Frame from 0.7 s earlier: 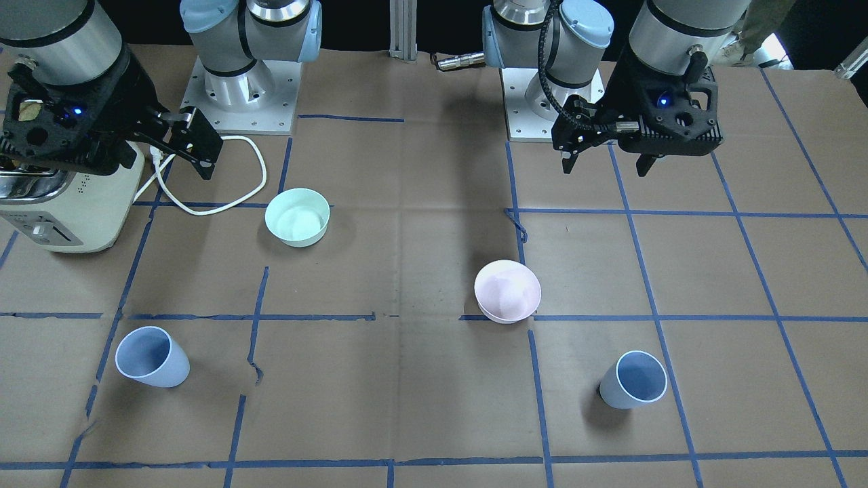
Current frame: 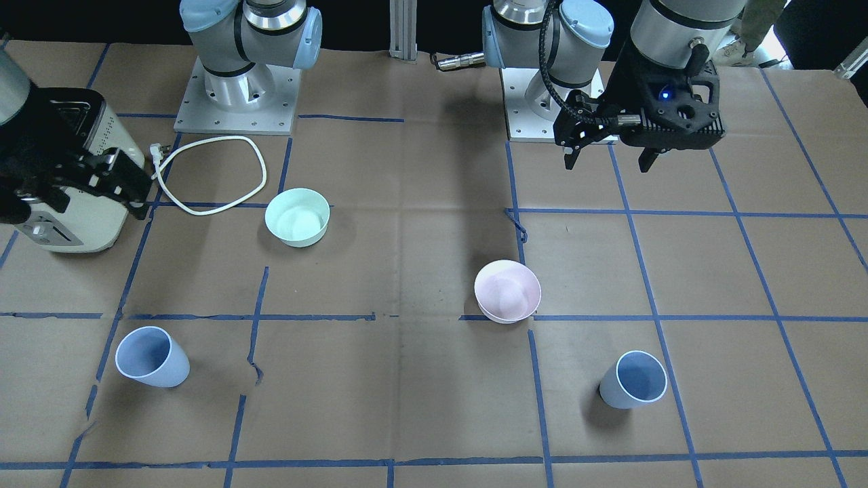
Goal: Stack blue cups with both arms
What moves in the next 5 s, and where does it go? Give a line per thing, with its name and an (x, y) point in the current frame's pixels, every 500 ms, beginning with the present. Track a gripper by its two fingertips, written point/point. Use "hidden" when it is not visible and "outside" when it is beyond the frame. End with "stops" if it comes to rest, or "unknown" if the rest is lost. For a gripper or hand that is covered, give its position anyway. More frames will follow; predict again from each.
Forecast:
light blue cup: (152, 358) (152, 358) (152, 358) (152, 358) (152, 358) (151, 358) (138, 357) (125, 357) (117, 313) (108, 269) (113, 254)
grey-blue cup: (632, 381) (632, 381) (632, 381) (632, 381) (632, 381) (629, 381) (596, 378) (563, 376) (503, 374) (441, 372) (409, 372)
robot's left gripper: (637, 170)/(570, 167) (643, 214)/(576, 210) (659, 311)/(596, 309) (645, 360)/(587, 358) (629, 367)/(577, 365) (606, 367)/(586, 366) (598, 367)/(594, 367) (530, 369)/(527, 369) (424, 366)/(420, 366) (396, 360)/(393, 359) (388, 354)/(377, 353)
robot's right gripper: (145, 212)/(71, 206) (95, 294)/(20, 293) (105, 342)/(37, 346) (130, 357)/(69, 361) (139, 361)/(80, 365) (137, 362)/(101, 364) (122, 365)/(120, 365) (95, 355)/(92, 355) (56, 271)/(53, 270) (67, 245)/(63, 245) (70, 245)/(66, 245)

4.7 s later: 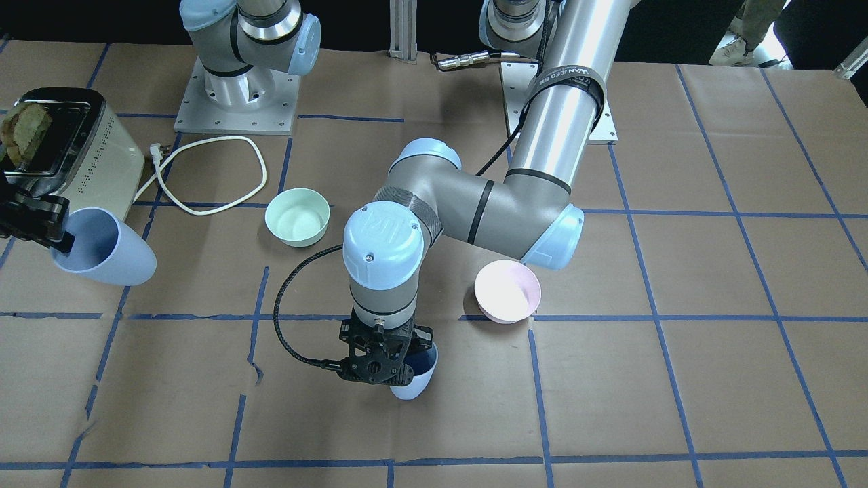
light blue cup: (104, 248) (120, 259) (135, 269) (218, 293) (342, 327) (373, 348) (392, 362) stops
robot's left gripper: (389, 356)/(385, 356) (397, 352)/(366, 348) (457, 309)/(400, 300) (556, 224)/(491, 219) (574, 180)/(510, 176) (576, 167)/(513, 163) stops
robot's right gripper: (69, 245)/(65, 245) (70, 246)/(66, 245) (75, 256)/(71, 255) (182, 295)/(178, 295) (323, 314)/(320, 313) (364, 330)/(361, 329) (368, 346)/(365, 345) (369, 351)/(366, 350) (378, 357)/(330, 340) (273, 299)/(206, 284) (217, 205)/(148, 196)

